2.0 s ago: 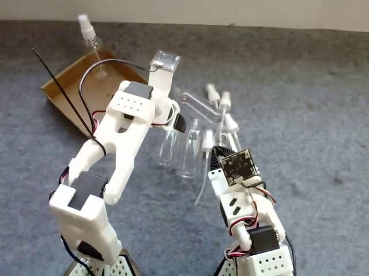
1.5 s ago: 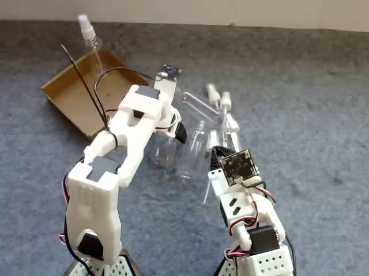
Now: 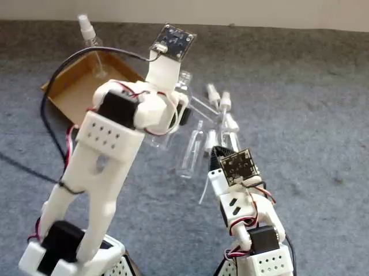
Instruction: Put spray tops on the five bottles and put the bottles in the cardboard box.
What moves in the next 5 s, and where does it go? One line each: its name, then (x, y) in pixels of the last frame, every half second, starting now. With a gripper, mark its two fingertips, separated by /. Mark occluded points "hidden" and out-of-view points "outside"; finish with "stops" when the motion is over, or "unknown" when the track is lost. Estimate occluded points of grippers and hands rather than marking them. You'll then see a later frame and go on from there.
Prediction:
large clear bottle: (170, 112) (154, 137) (146, 154) (146, 149) (147, 149) (144, 148) (133, 144) (132, 144) (133, 144) (139, 147) (155, 150)
white spray top: (234, 136) (234, 136) (234, 136) (234, 136) (234, 136) (234, 136) (234, 136) (231, 135) (230, 133) (242, 125) (262, 108)
slim clear bottle: (193, 151) (193, 151) (193, 151) (193, 151) (193, 151) (193, 151) (192, 151) (189, 150) (187, 149) (181, 148) (169, 146)
large clear bottle: (232, 153) (232, 153) (232, 153) (232, 153) (232, 153) (232, 153) (231, 154) (228, 158) (225, 162) (222, 163) (222, 163)
white spray top: (210, 156) (210, 156) (210, 156) (210, 156) (210, 156) (210, 156) (209, 156) (206, 156) (202, 156) (199, 156) (199, 156)
left gripper: (161, 106)/(190, 113) (145, 129)/(176, 136) (137, 143)/(169, 151) (137, 139)/(168, 146) (137, 139)/(168, 147) (134, 139)/(165, 145) (119, 136)/(154, 137) (117, 136)/(153, 137) (117, 137)/(153, 138) (125, 139)/(160, 141) (142, 142)/(176, 146)
right gripper: (214, 147)/(217, 146) (218, 146)/(221, 145) (230, 150)/(233, 149) (241, 145)/(245, 145) (247, 138)/(255, 137) (244, 126)/(258, 125) (238, 120)/(254, 118) (228, 122)/(243, 120) (222, 123)/(235, 121) (237, 115)/(248, 114) (257, 99)/(269, 98)

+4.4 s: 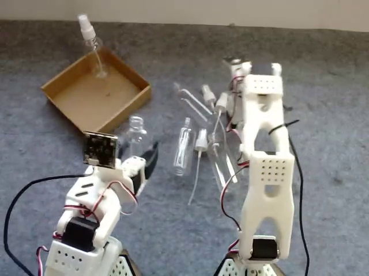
large clear bottle: (137, 147) (150, 147) (175, 164) (183, 172) (192, 181) (200, 189) (200, 189) (200, 189) (200, 189) (200, 189) (198, 186)
white spray top: (237, 129) (262, 111) (261, 95) (254, 104) (247, 113) (240, 122) (248, 118) (245, 121) (238, 122) (234, 123) (236, 124)
slim clear bottle: (184, 148) (170, 146) (165, 146) stops
left gripper: (122, 139)/(157, 141) (137, 139)/(172, 141) (163, 155)/(194, 164) (172, 162)/(202, 175) (181, 169)/(210, 186) (190, 177)/(219, 196) (190, 177)/(219, 196) (190, 177)/(219, 196) (190, 177)/(219, 196) (190, 176)/(219, 195) (187, 174)/(216, 192)
right gripper: (232, 119)/(243, 117) (257, 101)/(269, 101) (259, 89)/(273, 89) (250, 99)/(266, 99) (240, 109)/(259, 108) (231, 120)/(251, 117) (240, 113)/(264, 113) (238, 116)/(261, 115) (231, 117)/(254, 116) (226, 118)/(249, 117) (228, 120)/(251, 118)

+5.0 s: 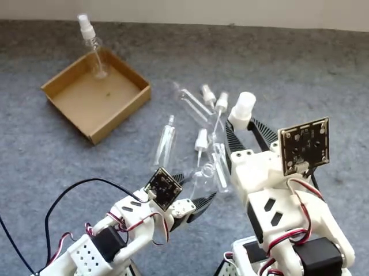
large clear bottle: (198, 186) (198, 186) (198, 185) (201, 181) (200, 178) (197, 177) (195, 175) (194, 172) (179, 158) (163, 144) (150, 132)
white spray top: (236, 124) (234, 123) (232, 122) (229, 126) (223, 134) (212, 151) (209, 147) (201, 154) (182, 139) (162, 124) (145, 112)
left gripper: (187, 174)/(216, 192) (187, 174)/(216, 192) (188, 172)/(217, 191) (191, 166)/(222, 185) (191, 162)/(222, 183) (187, 160)/(217, 184) (187, 160)/(216, 183) (182, 156)/(217, 172) (164, 144)/(201, 153) (146, 131)/(184, 134) (130, 121)/(171, 118)
right gripper: (228, 120)/(251, 118) (225, 119)/(248, 117) (223, 118)/(245, 116) (220, 123)/(242, 120) (215, 133)/(235, 131) (205, 150)/(225, 146) (210, 151)/(228, 143) (196, 165)/(214, 150) (199, 159)/(212, 149) (203, 154)/(210, 148) (202, 150)/(206, 148)

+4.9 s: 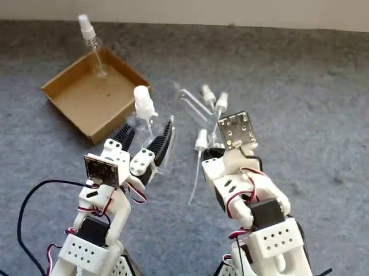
large clear bottle: (151, 133) (147, 127) (143, 121) (140, 117) (140, 116) (144, 118) (152, 123) (161, 130) (163, 132) (162, 132) (159, 133)
white spray top: (146, 112) (141, 110) (135, 108) (128, 109) (127, 110) (132, 110) (141, 113) (154, 116) (156, 117) (154, 119) (151, 122)
left gripper: (131, 121)/(171, 119) (126, 118)/(169, 114) (120, 115)/(166, 109) (115, 113)/(163, 106) (115, 113)/(164, 106) (120, 114)/(168, 108) (129, 117)/(176, 113) (140, 120)/(186, 120) (142, 122)/(187, 122) (140, 123)/(186, 123) (138, 126)/(183, 126)
right gripper: (205, 150)/(209, 148) (190, 150)/(194, 148) (175, 151)/(178, 149) (159, 154)/(162, 151) (152, 155)/(155, 152) (150, 153)/(153, 149) (152, 153)/(155, 150) (154, 156)/(158, 152) (160, 154)/(164, 150) stops

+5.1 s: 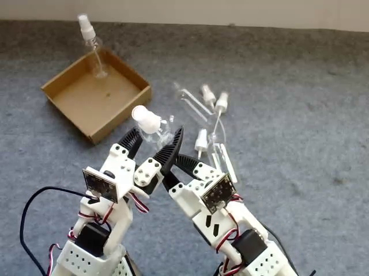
large clear bottle: (159, 133) (159, 134) (160, 134) (161, 136) (162, 136) (155, 130) (113, 115) (96, 110) (92, 98) (79, 88) (69, 82)
white spray top: (150, 123) (151, 123) (152, 124) (153, 126) (149, 137) (140, 131) (98, 116) (86, 113) (83, 97) (72, 79) (62, 66)
left gripper: (137, 126)/(182, 127) (138, 127)/(182, 128) (138, 128)/(183, 129) (140, 128)/(185, 130) (144, 131)/(189, 130) (130, 128)/(179, 124) (91, 115)/(133, 105) (73, 112)/(116, 97) (69, 99)/(114, 87) (59, 85)/(99, 78) (52, 75)/(85, 71)
right gripper: (160, 154)/(163, 150) (160, 154)/(163, 150) (160, 154)/(163, 151) (160, 154)/(164, 151) (170, 149)/(174, 146) (175, 143)/(178, 140) (175, 143)/(178, 140) (176, 145)/(179, 143) stops

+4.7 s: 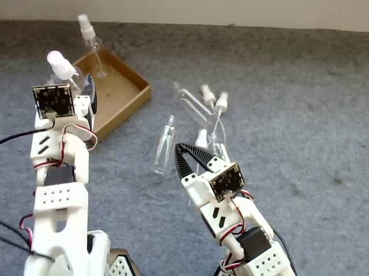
large clear bottle: (72, 85) (67, 80) (64, 76) (65, 75) (65, 74) (64, 73) (63, 72) (62, 71) (62, 71) (61, 73) (60, 76)
white spray top: (66, 71) (60, 63) (57, 58) (57, 57) (58, 56) (57, 55) (55, 53) (54, 53) (54, 53) (52, 55) (49, 57)
left gripper: (53, 79)/(90, 74) (51, 73)/(82, 69) (49, 69)/(78, 65) (50, 67)/(78, 64) (51, 66)/(78, 63) (50, 66)/(77, 62) (49, 66)/(75, 62) (48, 66)/(74, 62) (47, 67)/(74, 63) (44, 73)/(72, 69) (41, 79)/(70, 76)

